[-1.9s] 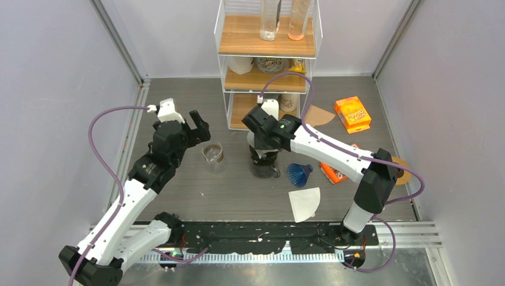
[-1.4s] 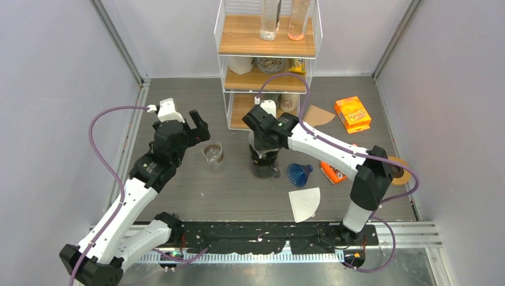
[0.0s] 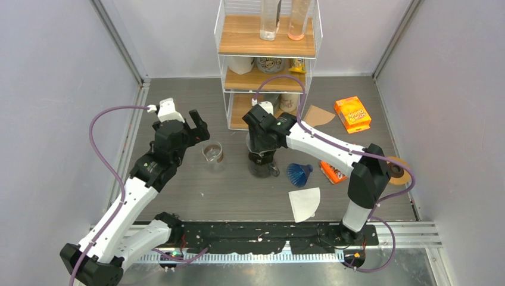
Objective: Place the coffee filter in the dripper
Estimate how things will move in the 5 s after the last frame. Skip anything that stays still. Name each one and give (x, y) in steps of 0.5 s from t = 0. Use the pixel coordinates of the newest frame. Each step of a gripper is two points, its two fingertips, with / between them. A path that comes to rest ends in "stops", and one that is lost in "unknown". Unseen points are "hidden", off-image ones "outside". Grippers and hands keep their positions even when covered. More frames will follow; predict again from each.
wooden ring holder: (397, 171) (397, 171) (397, 171) hidden hidden (393, 168) (393, 168) (393, 168) (392, 167) (389, 166) (385, 164)
robot's right gripper: (256, 148)/(267, 146) (255, 148)/(267, 146) (257, 144)/(270, 143) (262, 127)/(285, 126) (331, 120)/(357, 129) (375, 142)/(396, 156) (381, 150)/(400, 164) (379, 154)/(397, 165) (380, 156)/(394, 166) (386, 161)/(390, 163) (385, 161)/(386, 161)

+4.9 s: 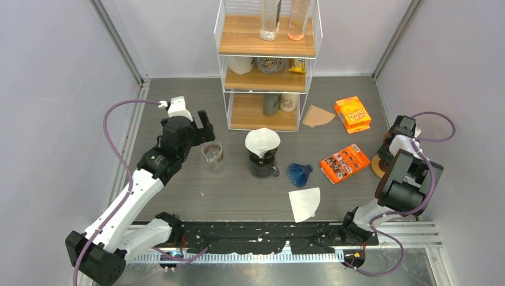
wooden ring holder: (385, 165) (386, 153) (358, 128) (328, 109) (312, 110) (298, 112) (282, 115) (273, 116) (268, 105) stops
robot's left gripper: (187, 130)/(211, 125) (187, 130)/(211, 125) (202, 128)/(225, 126) (237, 116)/(254, 122) (268, 112)/(282, 121) (282, 117)/(284, 118) (274, 116)/(276, 119) (264, 118)/(265, 122) (263, 110)/(264, 114) (261, 105)/(265, 119) (233, 108)/(253, 133)
robot's right gripper: (385, 161)/(386, 161) (387, 148)/(388, 148) (357, 123)/(358, 124) (326, 109)/(327, 109) (294, 117)/(295, 117) (287, 119)/(288, 118) (284, 124)/(303, 116) (293, 116)/(312, 120) (274, 109)/(285, 116) (275, 108)/(276, 109) (274, 111)/(276, 112)

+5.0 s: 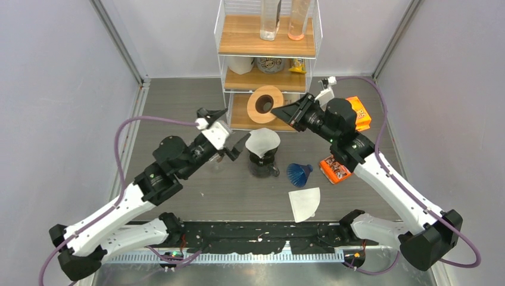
wooden ring holder: (265, 104) (228, 124) (215, 141) (211, 145) (210, 146) (211, 148) stops
robot's left gripper: (228, 109)/(250, 133) (181, 132)/(205, 128) (187, 157)/(208, 149) (187, 158)/(208, 149) (184, 158)/(205, 149) (183, 159)/(204, 149) (184, 159)/(205, 149) (184, 159)/(205, 149) (185, 157)/(206, 147) (186, 147)/(207, 137) (183, 146)/(205, 136)
robot's right gripper: (273, 110)/(274, 112) (235, 129)/(237, 128) (222, 141)/(224, 141) (218, 144)/(220, 144) (217, 144)/(219, 144) (215, 142)/(221, 142) (217, 138)/(227, 138) (215, 130)/(232, 127) (245, 111)/(265, 105) (304, 138)/(327, 138) (296, 163)/(318, 161)

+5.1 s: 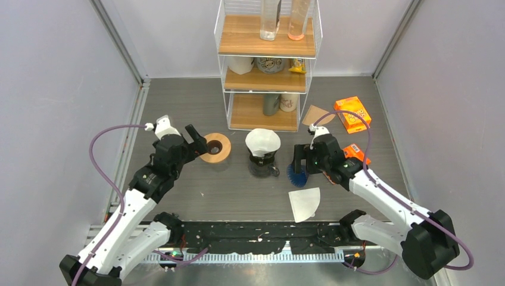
blue ribbed dripper cone: (299, 174) (298, 169) (299, 161) (298, 148) (285, 121) (274, 107) (270, 109) (260, 107) (242, 107) (223, 116) (215, 139)
robot's left gripper: (182, 148)/(204, 139) (183, 150)/(205, 140) (183, 149)/(204, 140) (195, 138)/(216, 133) (236, 106)/(256, 114) (250, 101)/(269, 111) (262, 102)/(263, 102) (252, 102)/(253, 102) (230, 102)/(232, 102) (209, 114)/(210, 114) (207, 141)/(207, 141)
robot's right gripper: (292, 166)/(313, 164) (296, 168)/(312, 166) (309, 166)/(310, 166) (317, 146)/(318, 146) (306, 111)/(307, 112) (282, 110)/(283, 110) (278, 110)/(280, 110) (271, 114)/(287, 110) (287, 125)/(311, 123) (319, 135)/(341, 144) (320, 140)/(341, 149)

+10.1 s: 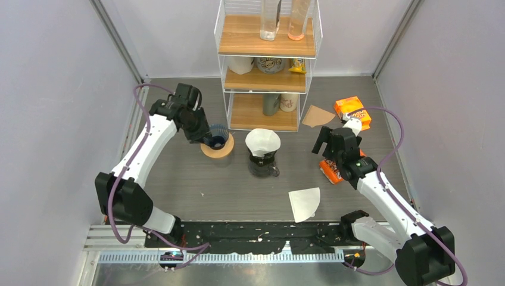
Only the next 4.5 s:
white paper coffee filter: (305, 204) (305, 204) (305, 204) (305, 204) (305, 204) (305, 204) (305, 202) (305, 184) (313, 166) (303, 161)
robot's left gripper: (205, 141)/(212, 138) (188, 129)/(211, 118) (196, 131)/(216, 129) (195, 128)/(215, 131) (194, 129)/(215, 133) (188, 128)/(211, 130) (186, 127)/(209, 129) (191, 128)/(213, 131) (228, 120)/(242, 130) (280, 137)/(284, 151)
robot's right gripper: (317, 144)/(339, 151) (319, 143)/(341, 149) (314, 152)/(337, 157) (305, 184)/(328, 188) (305, 192)/(324, 196) (308, 194)/(321, 197) (312, 193)/(316, 194) (310, 172)/(313, 173) (319, 152)/(323, 152) (308, 149)/(312, 148)

